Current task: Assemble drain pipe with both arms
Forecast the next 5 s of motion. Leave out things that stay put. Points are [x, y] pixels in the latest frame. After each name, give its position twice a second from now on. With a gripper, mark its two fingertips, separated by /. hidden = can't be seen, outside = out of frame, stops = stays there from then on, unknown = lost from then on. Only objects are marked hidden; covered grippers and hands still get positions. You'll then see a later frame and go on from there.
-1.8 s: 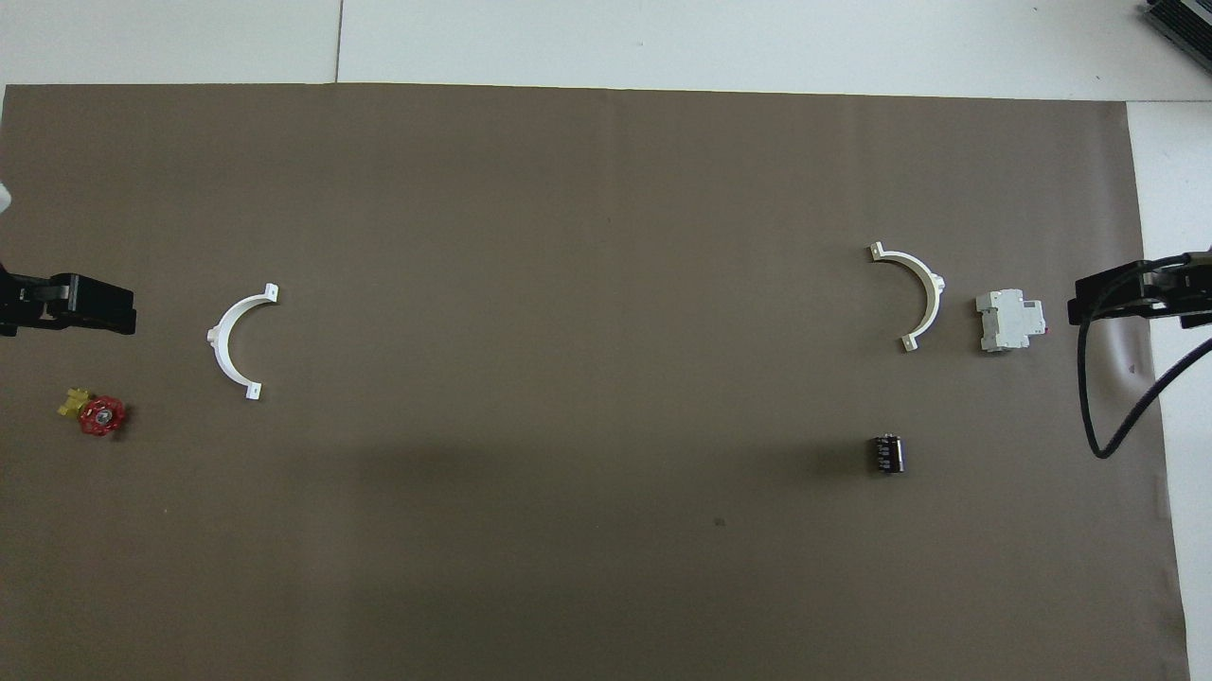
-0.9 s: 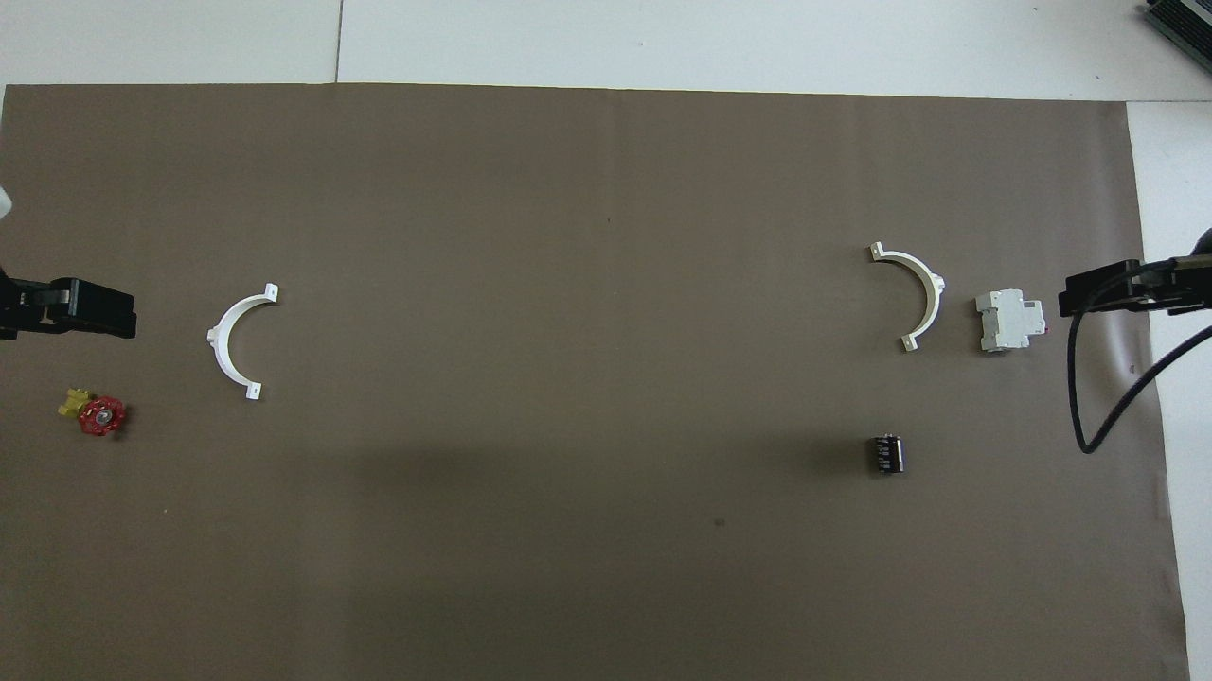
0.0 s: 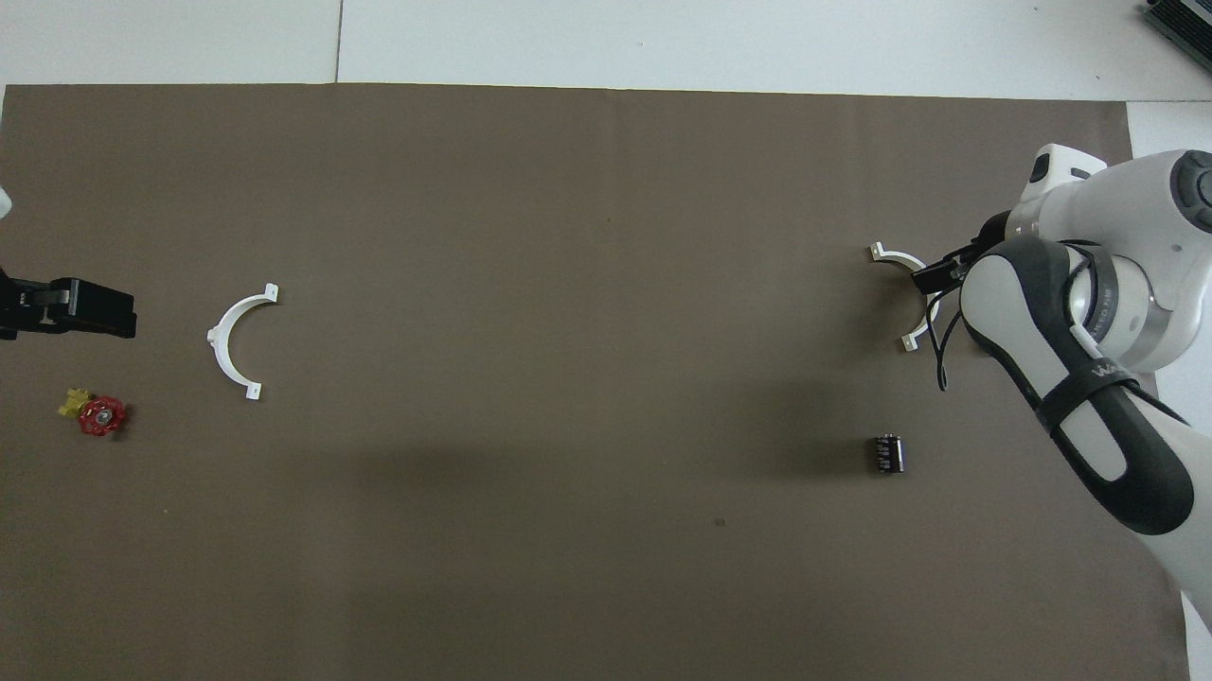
white half-ring pipe clamp: [911, 295] [911, 295] [909, 297] [896, 288] [832, 257] [691, 302] [614, 332] [594, 345] [594, 351] stops
robot's right gripper: [975, 245]/[919, 277] [966, 260]/[917, 290] [947, 278]/[921, 294] [929, 276]/[916, 281] [861, 258]/[846, 258] [714, 305]/[699, 305] [637, 335]/[623, 335] [623, 345]/[609, 345] [623, 352]/[609, 351] stops

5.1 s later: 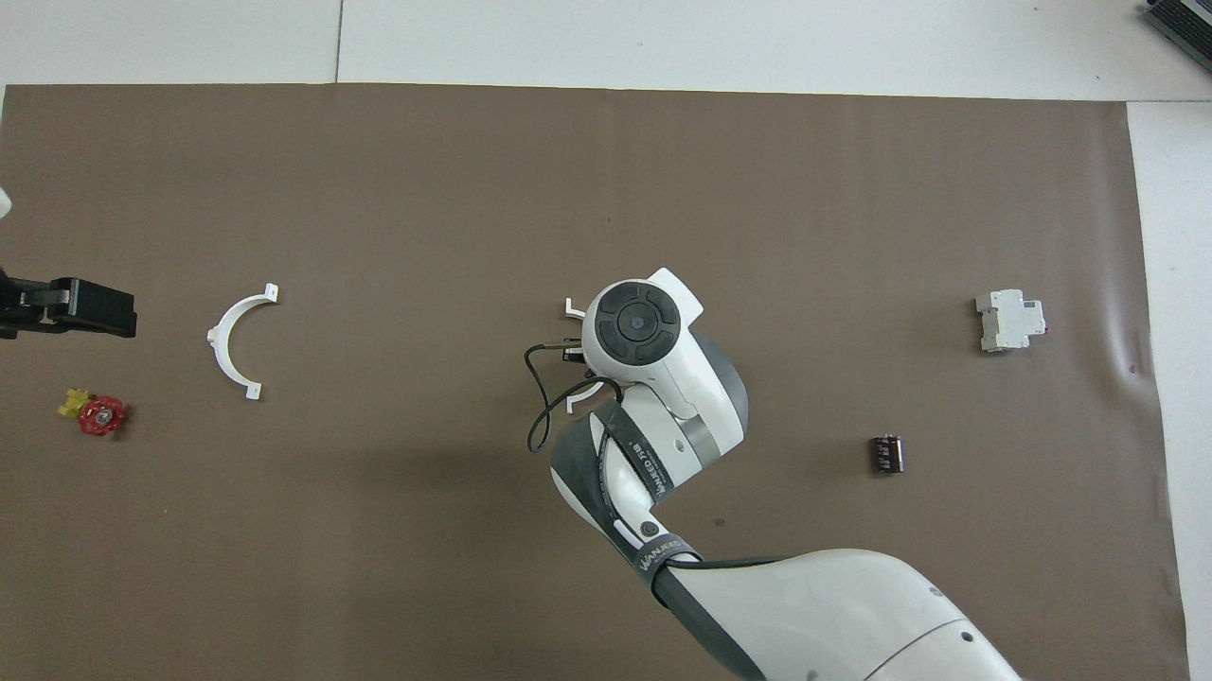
robot's left gripper: [116, 321]/[2, 324] [116, 321]/[2, 324] [116, 321]/[2, 324] [115, 321]/outside [115, 321]/[0, 324] [115, 321]/[1, 324] [116, 322]/[2, 325] [138, 322]/[35, 325] [170, 326]/[80, 325] [179, 325]/[100, 343] [205, 336]/[137, 368]
robot's right gripper: [621, 357]/[607, 356] [621, 358]/[607, 357] [642, 342]/[593, 338] [758, 279]/[683, 262] [981, 256]/[897, 234] [1104, 303]/[1011, 288] [1163, 330]/[1064, 332] [1162, 330]/[1060, 334] [1167, 327]/[1065, 332] stops

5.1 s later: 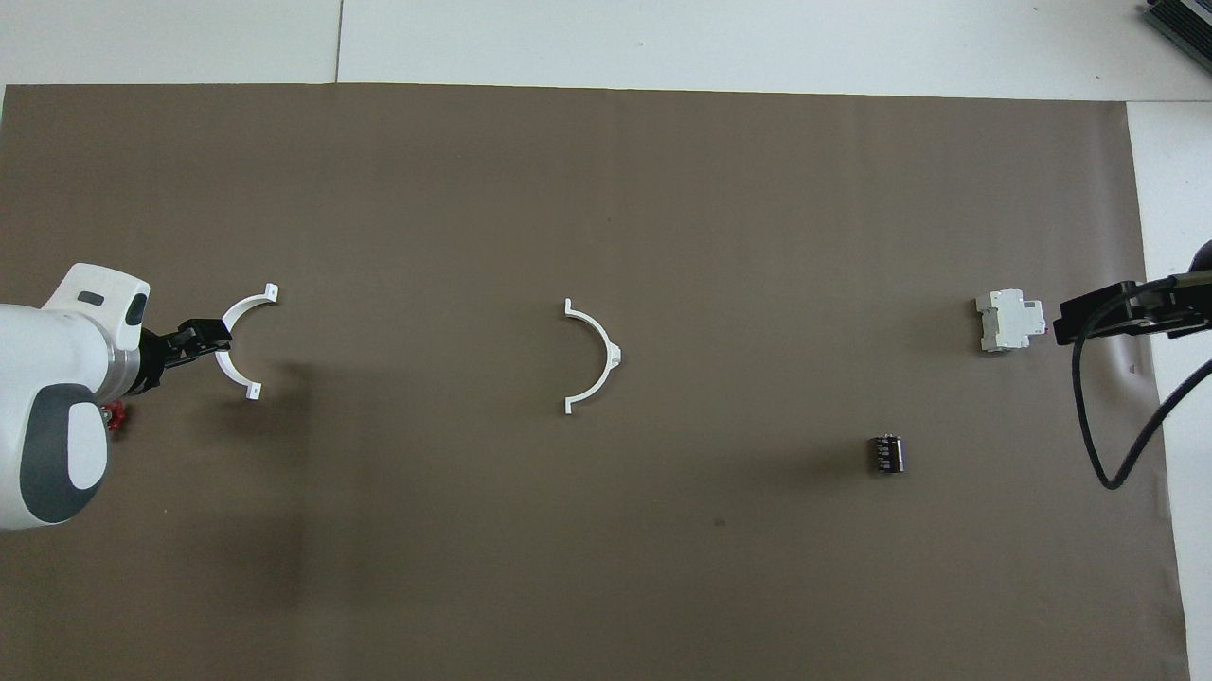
white half-ring pipe clamp: [240, 340] [240, 340] [240, 340] [240, 340] [241, 340] [252, 338] [289, 330] [361, 324] [419, 327] [462, 332] [504, 337]
robot's left gripper: [213, 339]/[146, 373] [238, 340]/[177, 374] [240, 344]/[187, 373] [244, 348]/[196, 375] [240, 351]/[211, 366] [232, 355]/[227, 357] [266, 346]/[262, 348] [348, 345]/[343, 348] [406, 350]/[402, 354] [447, 352]/[443, 355] [497, 358]/[494, 362]

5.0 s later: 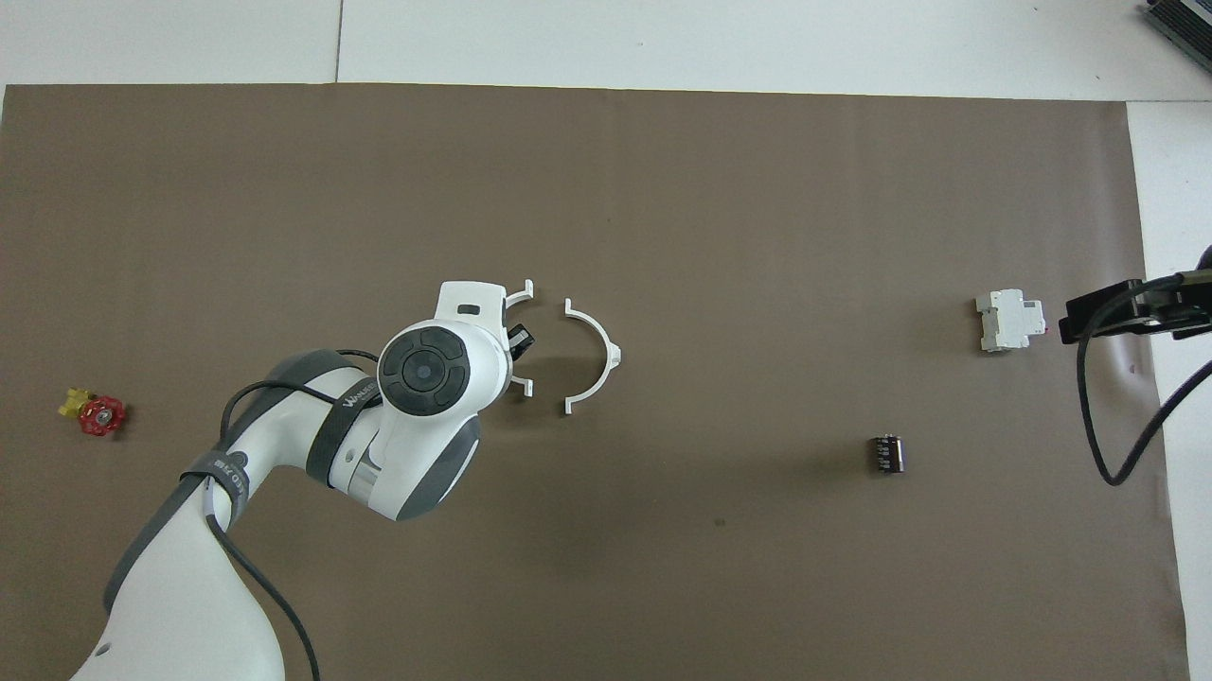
white half-ring pipe clamp: [504, 337] [512, 343] [527, 357] stops
robot's left gripper: [497, 358]/[493, 361] [504, 362]/[500, 366] [527, 380]/[523, 383] [525, 379]/[521, 382] [518, 374]/[515, 377] stops

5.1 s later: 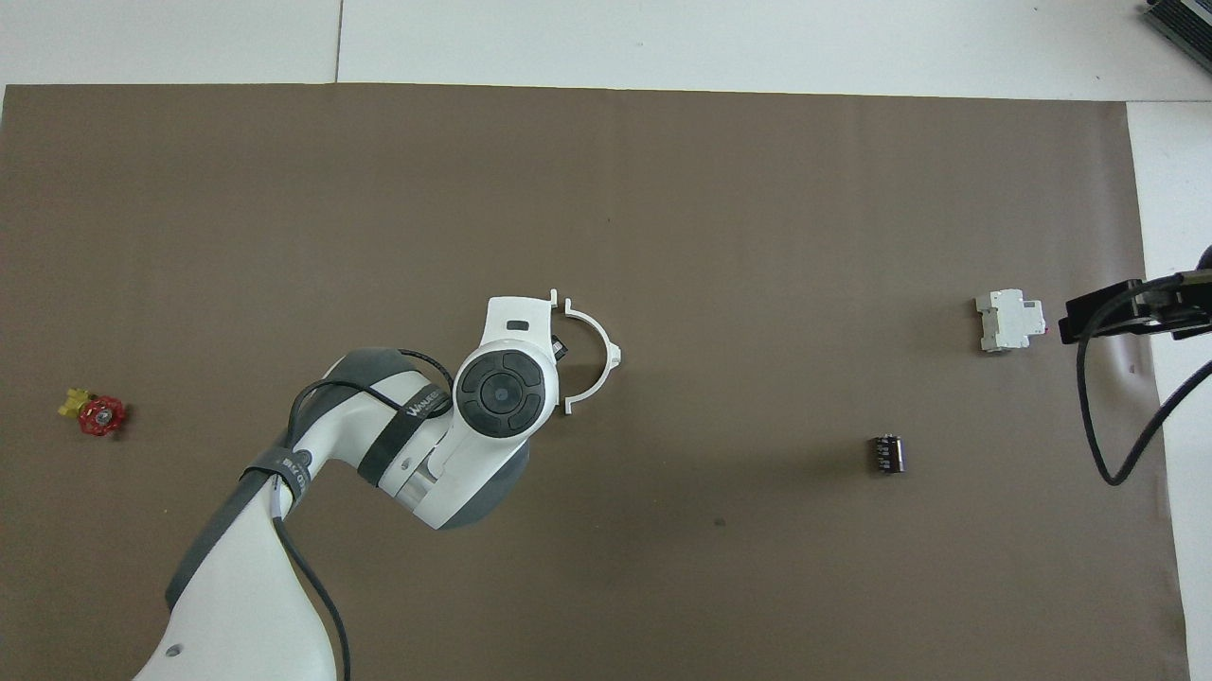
robot's left gripper: [524, 368]/[520, 371] [523, 367]/[519, 370] [523, 368]/[519, 371] [523, 368]/[519, 371] [522, 367]/[519, 370] [521, 366]/[518, 370] [521, 366]/[518, 370] [532, 358]/[507, 378] [544, 348]/[494, 389] [544, 348]/[494, 389] [537, 344]/[485, 386]

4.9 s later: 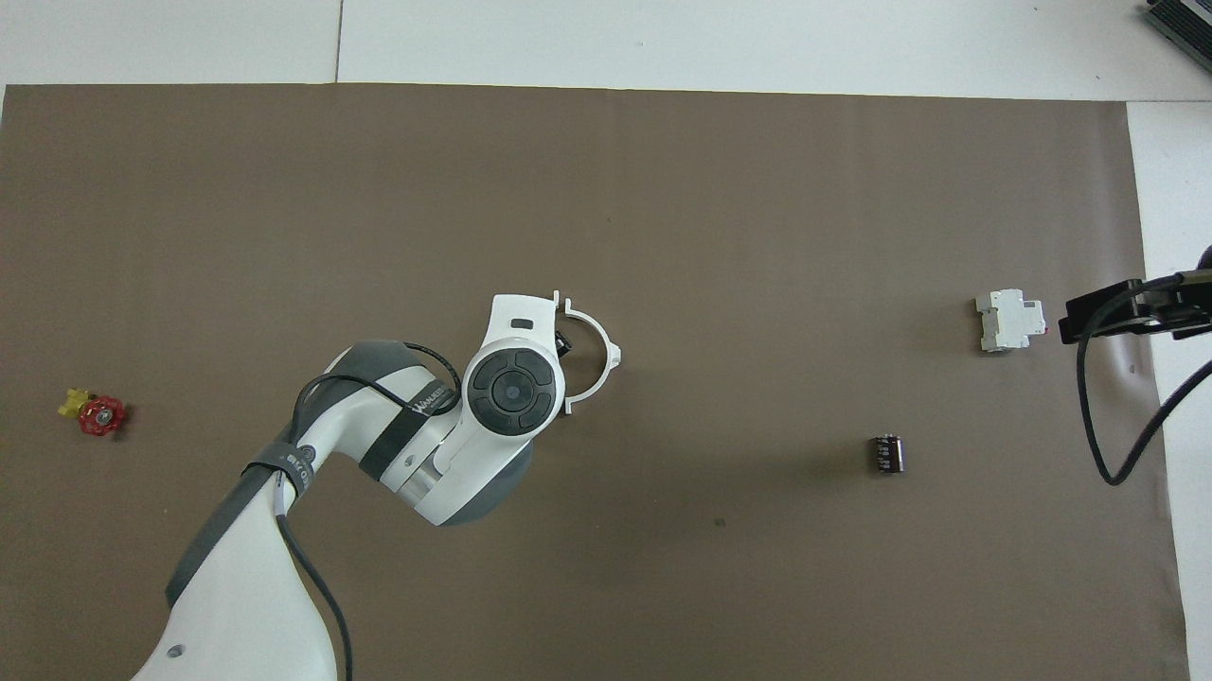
robot's left gripper: [541, 348]/[490, 389] [497, 317]/[441, 365] [413, 272]/[345, 323] [249, 279]/[154, 320] [154, 312]/[46, 333] [98, 336]/outside [117, 331]/[15, 339] [144, 323]/[43, 337] [147, 325]/[47, 335] [160, 326]/[61, 335] [172, 321]/[71, 328]

